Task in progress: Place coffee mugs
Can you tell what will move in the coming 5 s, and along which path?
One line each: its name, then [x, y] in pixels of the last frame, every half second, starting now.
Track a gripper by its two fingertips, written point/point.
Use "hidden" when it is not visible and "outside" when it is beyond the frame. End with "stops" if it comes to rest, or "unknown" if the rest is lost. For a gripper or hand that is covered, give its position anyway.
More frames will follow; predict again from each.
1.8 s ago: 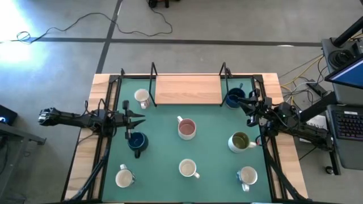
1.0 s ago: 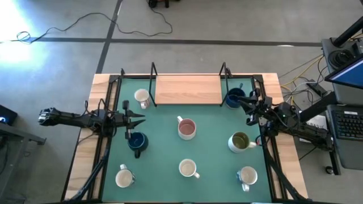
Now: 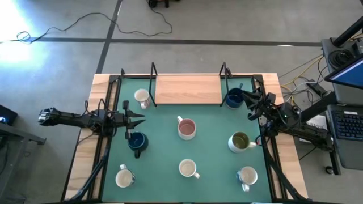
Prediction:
robot's right gripper: [241, 94]/[242, 92] [237, 93]/[238, 91] [237, 84]/[239, 83] [241, 90]/[243, 88] [234, 99]/[235, 97] [233, 103]/[235, 101] [231, 102]/[232, 101] [230, 106]/[232, 102] [231, 104]/[232, 100] [230, 106]/[232, 102] [232, 110]/[233, 107]

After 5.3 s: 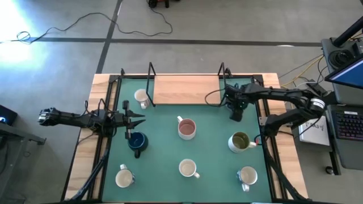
dark blue mug: [234, 98] [237, 100] [242, 108] [233, 113] [215, 110] [206, 96] [207, 93] [207, 89] stops
robot's right gripper: [232, 110]/[233, 107] [232, 110]/[232, 110] [233, 118]/[233, 118] [226, 121]/[226, 121] [211, 119]/[211, 119] [202, 106]/[202, 106] [200, 98]/[200, 98] [202, 96]/[202, 96] [201, 96]/[202, 95] [202, 94]/[202, 92] [206, 96]/[206, 94]

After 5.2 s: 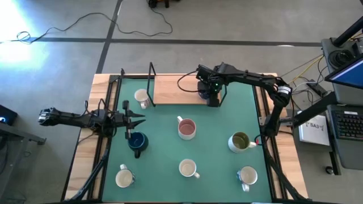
dark blue mug: [208, 90] [209, 85] [210, 79] [210, 77] stops
robot's right gripper: [206, 96]/[206, 94] [206, 94]/[206, 94] [205, 83]/[205, 83] [205, 81]/[205, 81] [206, 81]/[206, 81] [208, 81]/[208, 81] [207, 82]/[207, 82] [207, 83]/[208, 81] [209, 90]/[210, 88] [206, 110]/[207, 107] [196, 126]/[197, 123]

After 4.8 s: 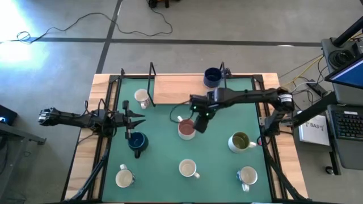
white mug with pink interior: [187, 129] hidden hidden hidden hidden hidden [210, 95] [212, 94] stops
robot's right gripper: [197, 122]/[199, 120] [194, 132]/[193, 129] [192, 136]/[190, 132] [192, 135]/[191, 135] [191, 127]/[191, 127] [194, 106]/[194, 106] [200, 99]/[200, 99] [204, 97]/[204, 97] stops

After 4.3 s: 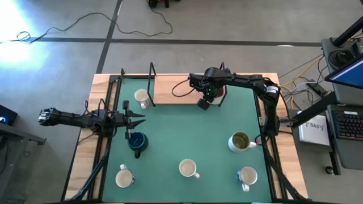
white mug with olive green interior: [240, 142] [240, 142] [240, 142] [240, 142] [240, 142] [240, 142] [240, 142] [240, 142] [238, 141] [234, 140] [216, 138]
robot's right gripper: [207, 100]/[207, 99] [206, 100]/[207, 99] [206, 100]/[206, 99] [206, 99]/[207, 98] [207, 97]/[208, 96] [204, 108]/[205, 107] [215, 132]/[216, 129] [226, 144]/[230, 140] [227, 145]/[231, 143] [227, 147]/[227, 147] [215, 146]/[215, 146]

